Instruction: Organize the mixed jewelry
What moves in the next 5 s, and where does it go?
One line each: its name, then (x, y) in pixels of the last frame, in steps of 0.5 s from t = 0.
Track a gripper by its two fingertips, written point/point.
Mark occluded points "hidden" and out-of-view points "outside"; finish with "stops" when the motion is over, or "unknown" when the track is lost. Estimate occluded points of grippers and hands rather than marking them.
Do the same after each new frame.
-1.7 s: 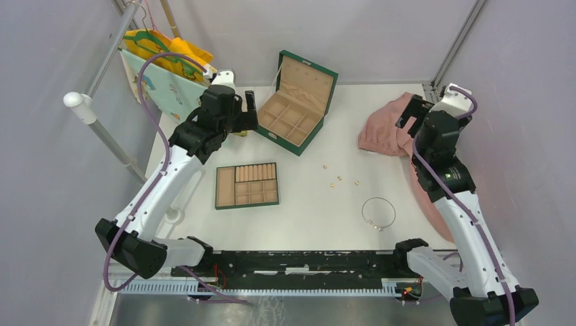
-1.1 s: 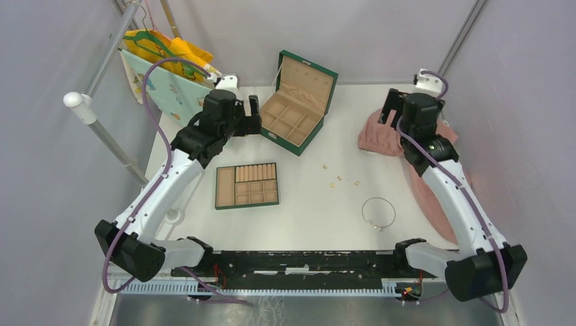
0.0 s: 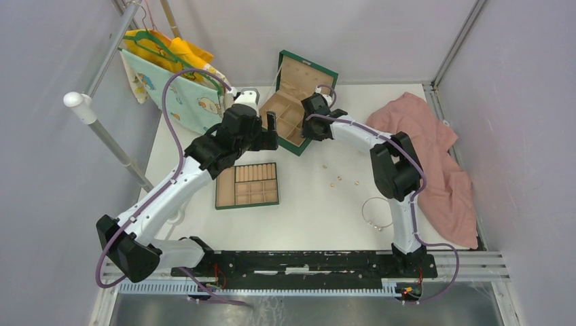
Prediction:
green hinged jewelry box: (296, 103) (300, 105) (307, 108) (323, 114) stops
robot's left gripper: (249, 135)/(276, 135) (252, 137)/(279, 137) (254, 139)/(280, 141) (255, 141)/(282, 143) (278, 163)/(303, 172) (277, 162)/(302, 169) (278, 158)/(303, 165) stops
robot's right gripper: (303, 135)/(310, 137) (321, 132)/(321, 132) (341, 128)/(341, 128) (357, 134)/(371, 132) (356, 184)/(372, 181) (356, 183)/(367, 185) (356, 180)/(362, 181) (352, 176)/(358, 177) (350, 177)/(357, 179) (352, 179)/(356, 181) (355, 181)/(361, 182)

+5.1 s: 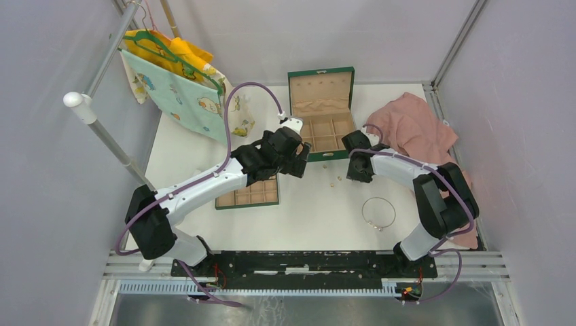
small gold earring: hidden hidden hidden (344, 172) (328, 161) (337, 140) (345, 139) hidden hidden hidden hidden
robot's left gripper: (275, 157)/(301, 165) (275, 157)/(301, 165) (275, 157)/(300, 165) (269, 154)/(294, 161) (244, 144)/(271, 146) (251, 148)/(278, 150) (253, 151)/(279, 153) (253, 151)/(279, 153) (257, 153)/(283, 156) stops
robot's right gripper: (354, 178)/(361, 180) (354, 179)/(359, 180) (356, 179)/(356, 179) (344, 172)/(344, 172) (327, 162)/(327, 162) (336, 143)/(336, 143) (346, 137)/(349, 138) (347, 136)/(354, 137) (338, 183)/(347, 179) (338, 181)/(344, 179) (338, 177)/(341, 176)

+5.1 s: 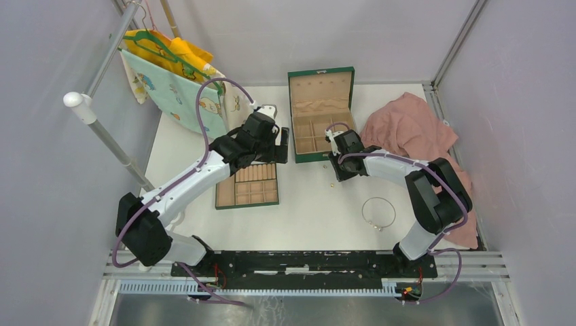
small gold earring: hidden hidden (331, 168) (314, 167) (314, 167) hidden hidden hidden hidden hidden (328, 160)
robot's right gripper: (338, 177)/(342, 176) (340, 177)/(340, 177) (339, 162)/(339, 162) (337, 161)/(338, 161) (317, 164)/(325, 162) (310, 168)/(318, 167) (311, 166)/(317, 167) (315, 168)/(319, 168) (317, 169)/(320, 169) (318, 169)/(319, 169) (326, 162)/(327, 162)

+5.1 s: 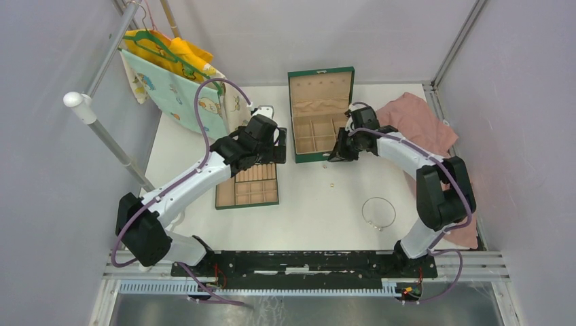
small gold earring: (328, 160) (329, 151) (332, 137) hidden hidden hidden hidden hidden hidden hidden hidden
robot's right gripper: (329, 159)/(330, 160) (328, 149)/(329, 150) (333, 136)/(334, 136) (343, 138)/(344, 138) (343, 141)/(349, 144) (339, 149)/(348, 148) (330, 188)/(340, 185) (330, 188)/(336, 187) (330, 184)/(333, 184) (331, 184)/(331, 184) (327, 168)/(327, 168)

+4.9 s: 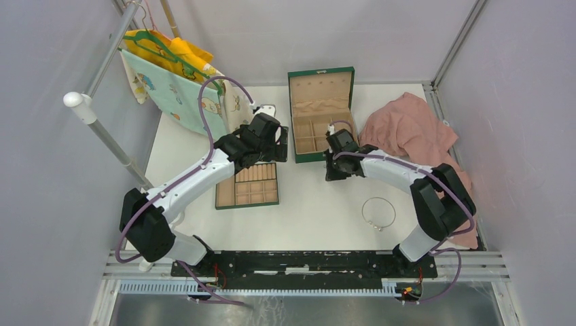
small gold ring: hidden (316, 147) (316, 132) (309, 115) (306, 138) (305, 144) stops
robot's right gripper: (328, 178)/(328, 178) (317, 148)/(317, 148) (317, 133)/(317, 133) (311, 120)/(311, 120) (310, 137)/(310, 137) (303, 138)/(308, 138) (322, 151)/(329, 150) (325, 170)/(332, 167) (322, 170)/(328, 167) stops

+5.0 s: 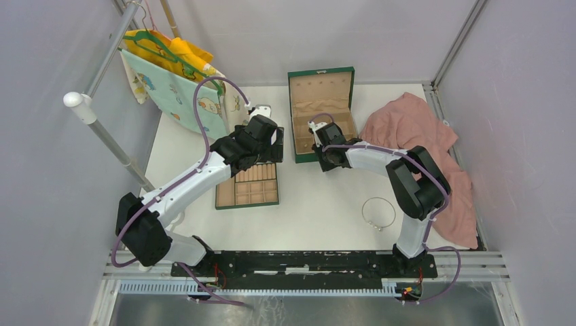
small gold ring: hidden hidden hidden (327, 167) (327, 167) hidden hidden hidden hidden hidden (317, 131)
robot's right gripper: (323, 166)/(326, 165) (322, 165)/(325, 164) (323, 164)/(324, 164) (329, 157)/(329, 157) (325, 162)/(332, 160) (325, 170)/(332, 166) (326, 168)/(332, 166) (324, 166)/(326, 166) (325, 166)/(325, 166) (328, 155)/(328, 155) (317, 141)/(317, 141)

